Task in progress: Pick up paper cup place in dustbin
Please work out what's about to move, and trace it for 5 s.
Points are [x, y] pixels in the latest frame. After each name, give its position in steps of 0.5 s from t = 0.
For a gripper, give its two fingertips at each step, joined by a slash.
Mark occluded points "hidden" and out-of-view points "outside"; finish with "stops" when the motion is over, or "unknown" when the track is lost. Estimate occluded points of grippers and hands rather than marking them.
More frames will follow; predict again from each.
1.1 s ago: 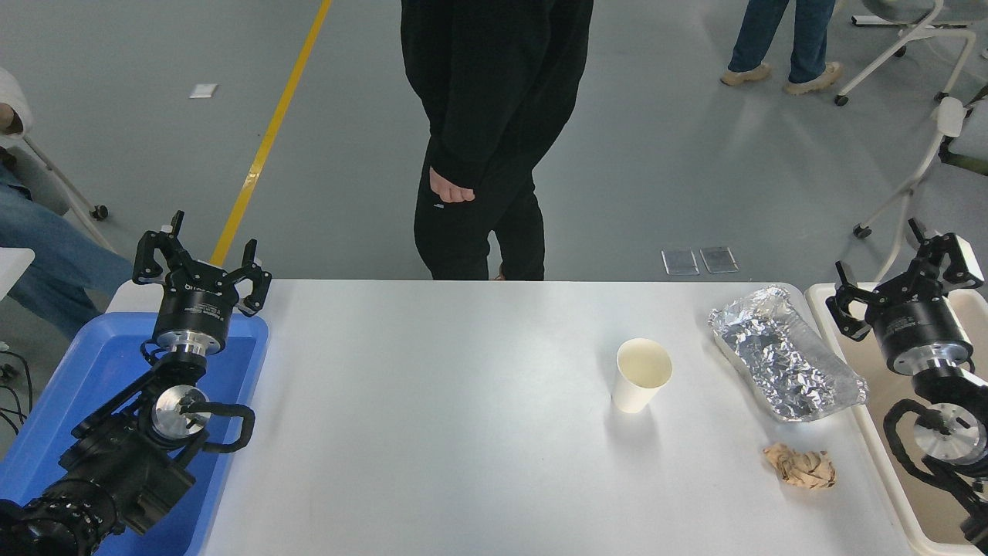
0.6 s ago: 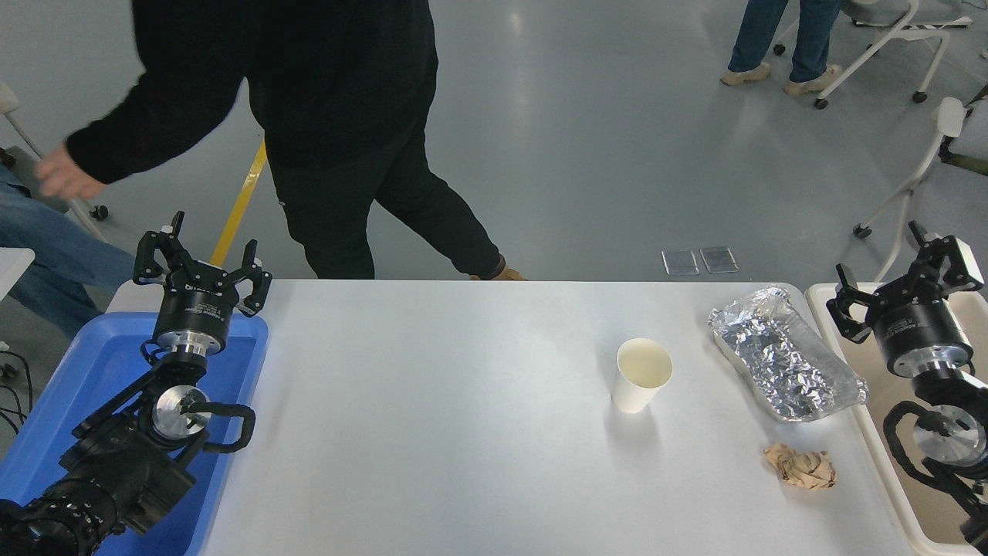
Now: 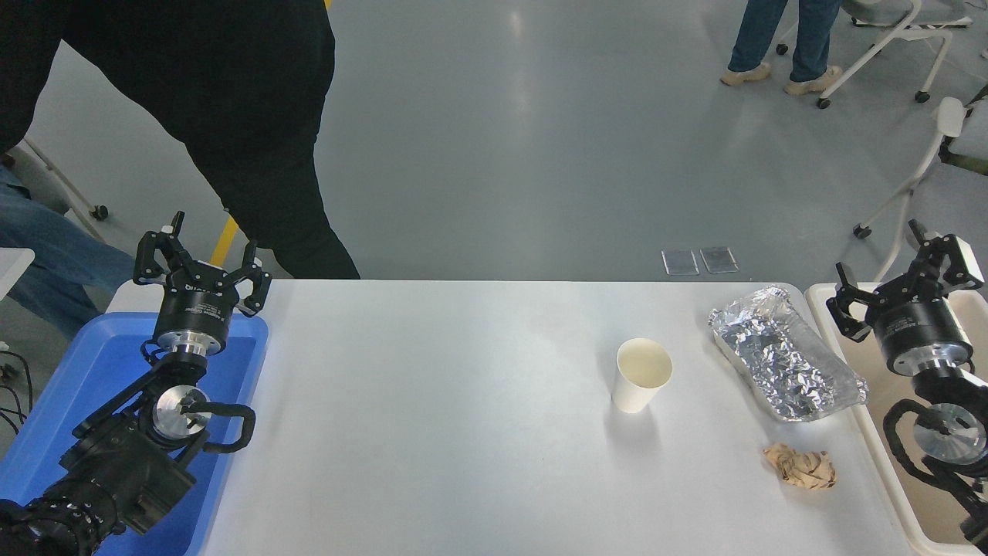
white paper cup: [642, 375] [642, 375] [642, 375] [642, 375] [642, 375] [642, 375] [642, 375] [642, 375] [642, 375] [643, 375] [650, 343]
robot's right gripper: [907, 224]/[841, 263] [920, 206]/[852, 248] [886, 149]/[852, 210] [837, 171]/[861, 226] [767, 179]/[819, 217] [698, 221]/[762, 245] [654, 295]/[717, 306] [635, 346]/[693, 350] [639, 362]/[695, 367] [668, 369]/[669, 370] [665, 357]/[665, 357]

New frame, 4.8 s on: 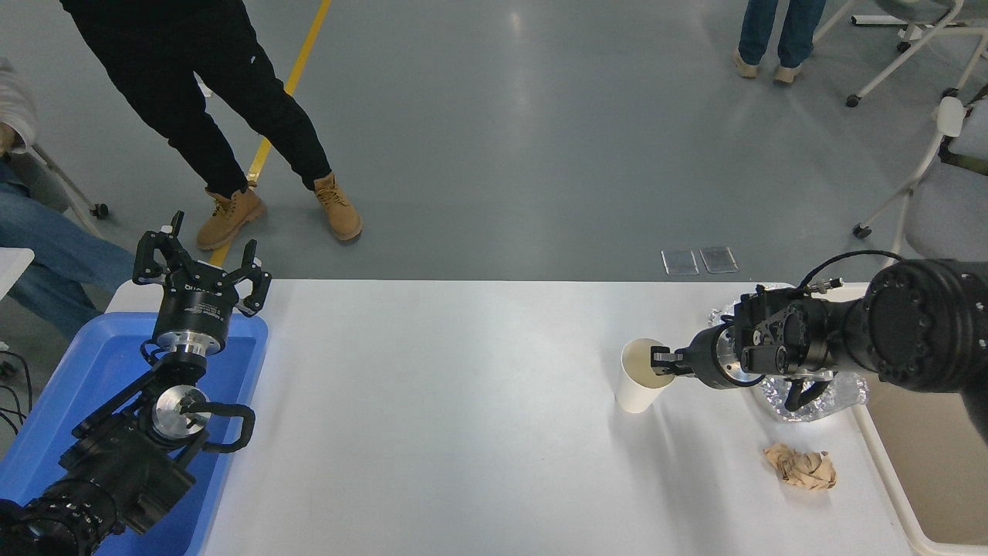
white paper cup: [644, 375] [660, 288] [697, 142] [757, 86] [923, 85] [981, 224] hidden hidden hidden hidden hidden
robot's right gripper: [667, 370]/[667, 370] [681, 302]/[681, 302] [727, 151]/[727, 151] [781, 86]/[781, 86] [945, 95]/[945, 95] outside outside outside [966, 292]/outside [790, 203]/[832, 247] [742, 248]/[805, 284]

